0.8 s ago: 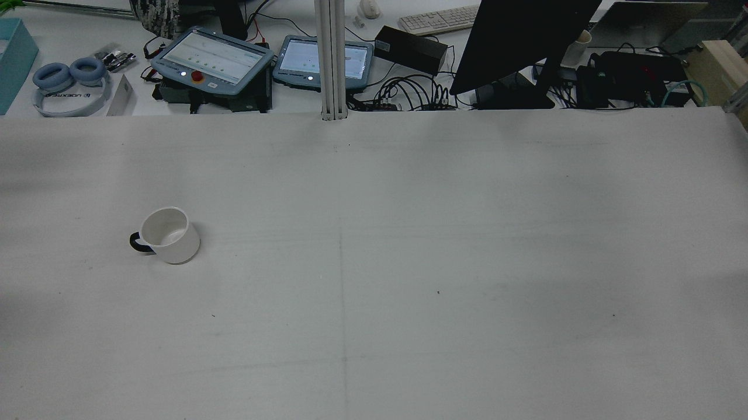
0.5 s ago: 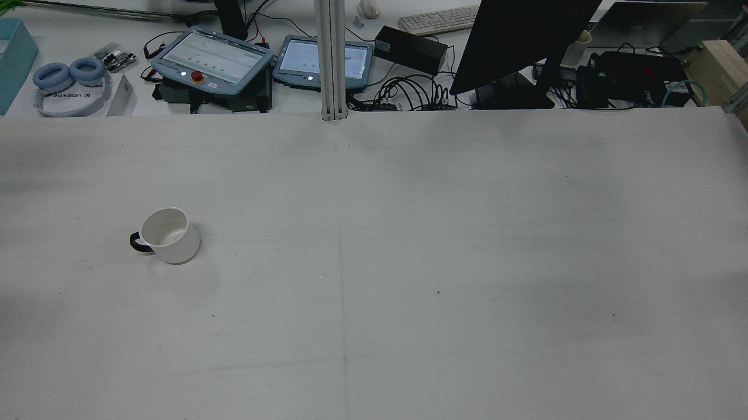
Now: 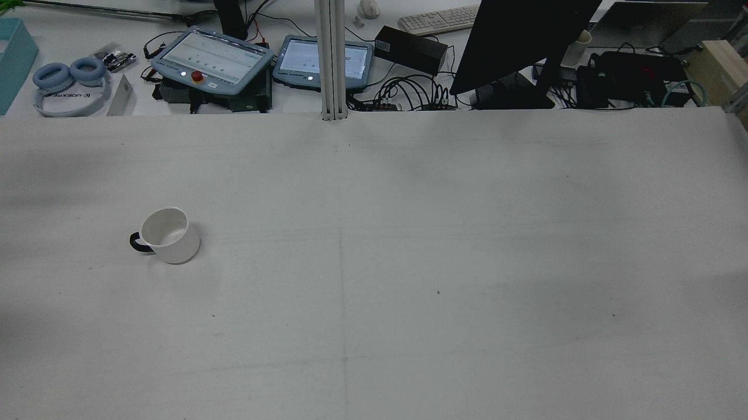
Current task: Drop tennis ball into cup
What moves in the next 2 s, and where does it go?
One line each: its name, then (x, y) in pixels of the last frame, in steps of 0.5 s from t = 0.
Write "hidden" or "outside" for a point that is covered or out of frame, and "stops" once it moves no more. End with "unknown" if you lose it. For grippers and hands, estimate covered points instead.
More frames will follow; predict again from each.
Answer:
yellow tennis ball: hidden hidden hidden (139, 197) (171, 233)

